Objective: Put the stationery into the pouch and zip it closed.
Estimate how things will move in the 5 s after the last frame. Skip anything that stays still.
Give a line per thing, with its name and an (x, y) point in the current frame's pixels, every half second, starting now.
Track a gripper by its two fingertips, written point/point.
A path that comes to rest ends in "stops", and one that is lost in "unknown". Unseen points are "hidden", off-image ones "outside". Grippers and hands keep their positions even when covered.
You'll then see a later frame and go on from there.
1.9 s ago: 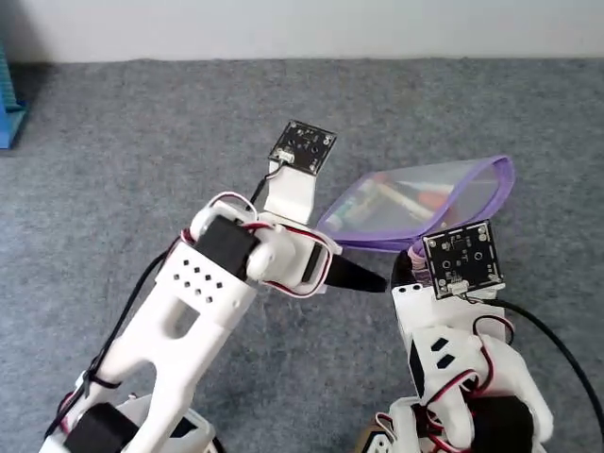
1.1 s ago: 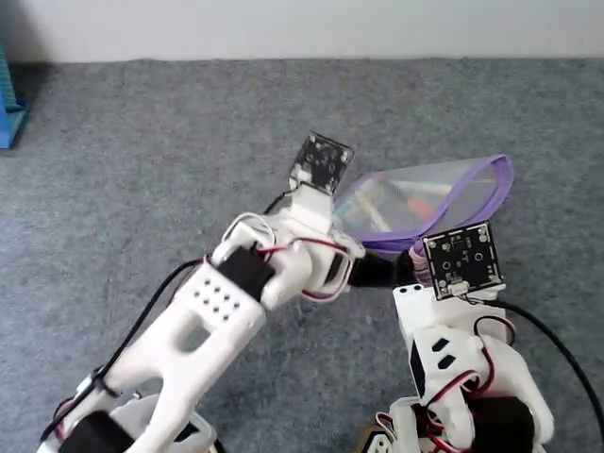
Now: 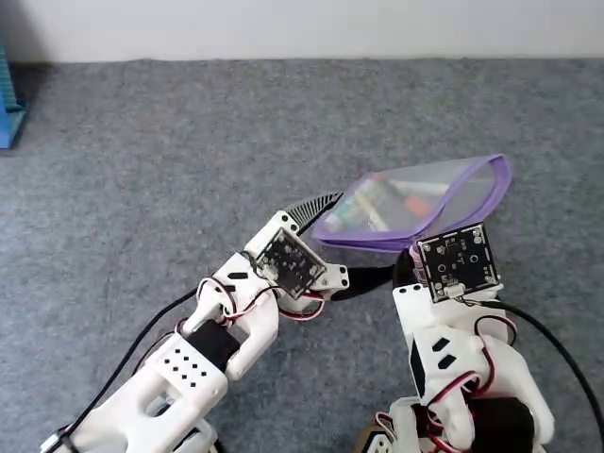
clear pouch with purple zipper: (420, 209) (421, 207) (419, 205) (412, 200) (405, 203) (393, 214) (396, 213) (400, 213) (395, 213) (389, 214) (383, 215)
pale blue and white pen: (415, 187) (414, 186) (412, 186) (409, 185) (406, 190) (402, 207) (404, 206) (406, 206) (402, 207) (395, 208) (389, 210)
left gripper: (343, 193)/(404, 267) (370, 202)/(415, 257) (387, 213)/(416, 250) (397, 225)/(403, 239) (385, 236)/(390, 243) (361, 253)/(368, 262) (354, 237)/(375, 258) (347, 221)/(382, 255) (350, 222)/(379, 250) (356, 227)/(374, 245) (362, 232)/(369, 241)
right gripper: (406, 249)/(419, 246) (404, 247)/(418, 245) (401, 246)/(415, 244) (393, 243)/(411, 239) (395, 237)/(416, 232) (405, 232)/(425, 224) (407, 231)/(427, 224) (409, 230)/(429, 223) (423, 219)/(443, 212) (439, 205)/(460, 198) (456, 192)/(478, 185)

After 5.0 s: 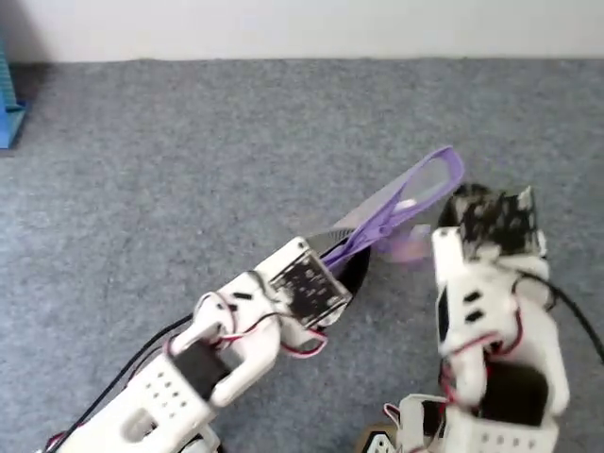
clear pouch with purple zipper: (383, 215) (358, 225) (345, 227) (340, 222) (337, 220) (332, 218) (334, 220) (336, 222) (333, 221) (335, 223) (337, 224)
pale blue and white pen: (389, 210) hidden hidden hidden hidden hidden (340, 218) (340, 218) hidden hidden (340, 219)
left gripper: (362, 232)/(369, 241) (334, 241)/(341, 251) (318, 242)/(326, 253) (311, 237)/(320, 250) (308, 235)/(317, 248) (308, 234)/(318, 247) (315, 238)/(324, 250) (318, 240)/(325, 252) (313, 236)/(321, 250) (316, 239)/(324, 252) (319, 242)/(327, 254)
right gripper: (456, 192)/(478, 185) (437, 220)/(467, 220) (384, 251)/(417, 247) (319, 278)/(350, 265) (315, 271)/(341, 260) (318, 256)/(336, 248) (345, 247)/(358, 241) (354, 254)/(367, 247) (327, 265)/(340, 258) (329, 265)/(343, 257) (336, 261)/(351, 253)

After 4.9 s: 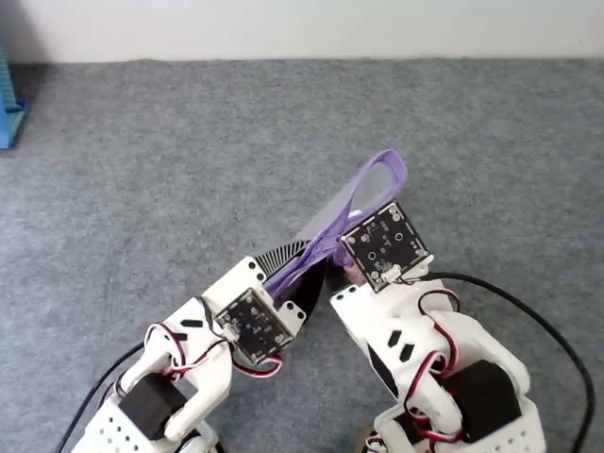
clear pouch with purple zipper: (337, 224) (339, 223) (341, 222) (344, 225) (347, 218) (344, 236) (321, 219) (264, 242) (264, 342) stops
yellow pen: hidden hidden hidden hidden hidden (304, 258) hidden hidden (261, 323) stops
orange-capped pen: hidden hidden hidden hidden hidden (334, 245) hidden hidden (278, 334) stops
pale blue and white pen: (340, 219) (341, 219) (343, 220) hidden hidden (343, 228) hidden hidden (299, 319) stops
left gripper: (319, 242)/(327, 254) (321, 242)/(328, 255) (322, 242)/(329, 256) (325, 243)/(332, 257) (323, 240)/(330, 251) (298, 227)/(351, 277) (208, 200)/(279, 234) (87, 225)/(160, 220) (87, 274)/(138, 254) (92, 282)/(104, 280) (120, 290)/(131, 289)
right gripper: (330, 264)/(345, 257) (359, 246)/(374, 240) (389, 228)/(402, 222) (439, 193)/(451, 188) (454, 145)/(465, 140) (463, 179)/(477, 174) (471, 233)/(505, 229) (477, 267)/(517, 264) (462, 313)/(491, 310) (457, 311)/(473, 310) (434, 317)/(448, 315)

